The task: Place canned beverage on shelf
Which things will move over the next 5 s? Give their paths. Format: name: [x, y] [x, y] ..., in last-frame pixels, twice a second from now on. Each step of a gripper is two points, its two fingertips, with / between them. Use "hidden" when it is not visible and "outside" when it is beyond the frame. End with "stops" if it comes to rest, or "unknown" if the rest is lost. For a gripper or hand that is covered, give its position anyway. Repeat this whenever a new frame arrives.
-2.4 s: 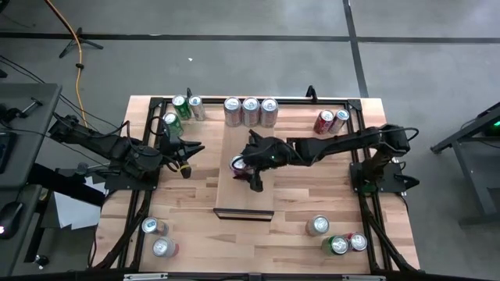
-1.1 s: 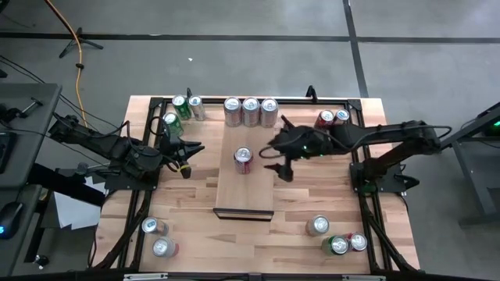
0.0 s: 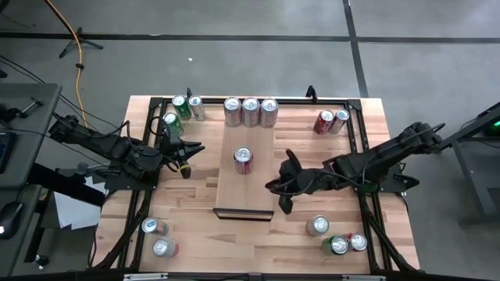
dark red soda can: [244, 161] [244, 161] [244, 161] [243, 159] [240, 151] [237, 144] [237, 144] [237, 144] [237, 139] stops
robot's left gripper: [202, 144]/[202, 144] [202, 144]/[202, 144] [202, 144]/[202, 144] [202, 144]/[202, 144] [202, 144]/[202, 144] [203, 144]/[203, 144] [219, 153]/[219, 153] [234, 152]/[234, 152] [235, 147]/[235, 147] [230, 143]/[230, 143] [228, 147]/[228, 147]
robot's right gripper: [265, 185]/[266, 185] [258, 192]/[258, 192] [247, 185]/[247, 185] [246, 169]/[246, 169] [245, 156]/[245, 156] [244, 155]/[244, 155] [257, 153]/[257, 153] [254, 138]/[254, 138] [248, 137]/[248, 137] [248, 140]/[248, 140] [251, 130]/[251, 130]

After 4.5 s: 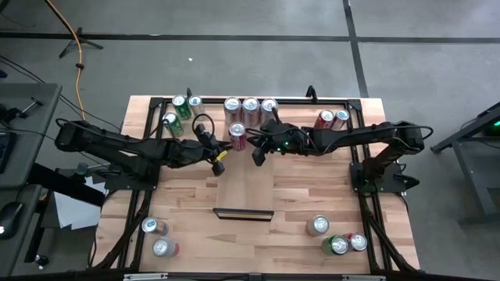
dark red soda can: [238, 137] [238, 137] [238, 137] [238, 137] [236, 136] [236, 134] [236, 133] [235, 132] [232, 130] stops
robot's left gripper: [230, 144]/[230, 144] [227, 145]/[227, 145] [234, 147]/[234, 147] [233, 143]/[233, 143] [230, 142]/[230, 142] [227, 138]/[227, 138] [199, 125]/[199, 125] [190, 117]/[190, 117] [194, 119]/[194, 119] [194, 121]/[194, 121] [200, 127]/[200, 127]
robot's right gripper: [248, 140]/[248, 140] [251, 131]/[251, 131] [247, 128]/[247, 128] [246, 130]/[246, 130] [246, 134]/[246, 134] [246, 138]/[246, 138] [246, 143]/[246, 143] [243, 139]/[243, 139] [240, 135]/[240, 135] [250, 142]/[250, 142] [291, 142]/[291, 142]

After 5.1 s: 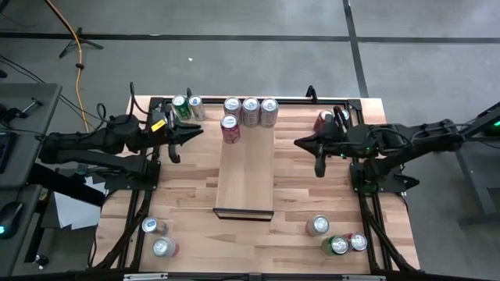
dark red soda can: [323, 122] [323, 122] [323, 122] [323, 122] [323, 122] [323, 122] [323, 122] [323, 122] [323, 122] [322, 124] [298, 123]
robot's right gripper: [294, 142]/[294, 142] [294, 142]/[294, 142] [294, 142]/[294, 142] [302, 123]/[302, 123] [306, 103]/[309, 100] [322, 105]/[341, 105] [317, 112]/[335, 113] [319, 118]/[333, 108] [318, 126]/[330, 116] [322, 129]/[331, 120] [300, 127]/[309, 116]

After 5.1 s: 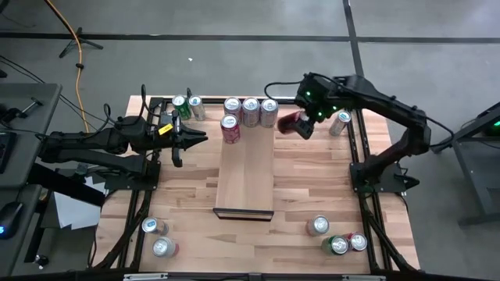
dark red soda can: [292, 123] [271, 147] [256, 164] [257, 167] [253, 162] [245, 153] [229, 147] [236, 149] [244, 152] [252, 151] [257, 148]
robot's left gripper: [207, 134]/[207, 134] [207, 139]/[207, 141] [227, 149]/[223, 166] [254, 160]/[251, 179] [262, 161]/[261, 176] [244, 149]/[244, 163] [236, 145]/[235, 158] [247, 149]/[247, 161] [253, 152]/[254, 164] [248, 149]/[249, 167] [210, 120]/[210, 139]
robot's right gripper: [295, 128]/[303, 117] [279, 152]/[285, 139] [265, 169]/[268, 154] [267, 173]/[267, 156] [265, 172]/[264, 154] [272, 166]/[274, 142] [262, 174]/[266, 153] [241, 157]/[245, 139] [239, 158]/[242, 142] [245, 156]/[247, 142] [248, 148]/[257, 135]

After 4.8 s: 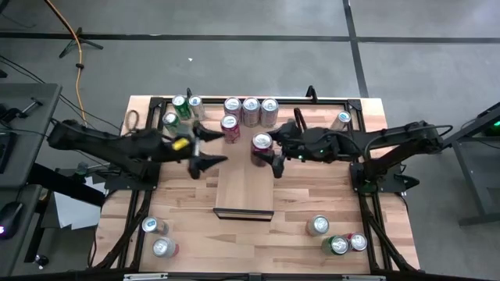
dark red soda can: [262, 149] [251, 145] [250, 143] stops
robot's left gripper: [226, 135]/[226, 154] [204, 115]/[205, 135] [207, 117]/[208, 137] stops
robot's right gripper: [253, 151]/[259, 137] [242, 142]/[254, 131] [240, 138]/[251, 128] [240, 140]/[252, 128] [237, 142]/[250, 130] [238, 143]/[250, 131] [238, 143]/[250, 131] [238, 147]/[251, 134] [240, 145]/[254, 130] [250, 150]/[263, 133] [256, 169]/[263, 150]

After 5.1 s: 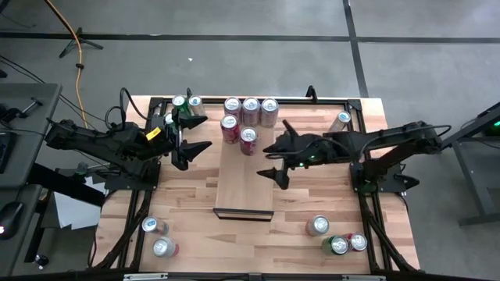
robot's right gripper: [258, 171]/[263, 152] [260, 164]/[263, 145] [255, 146]/[257, 124] stops

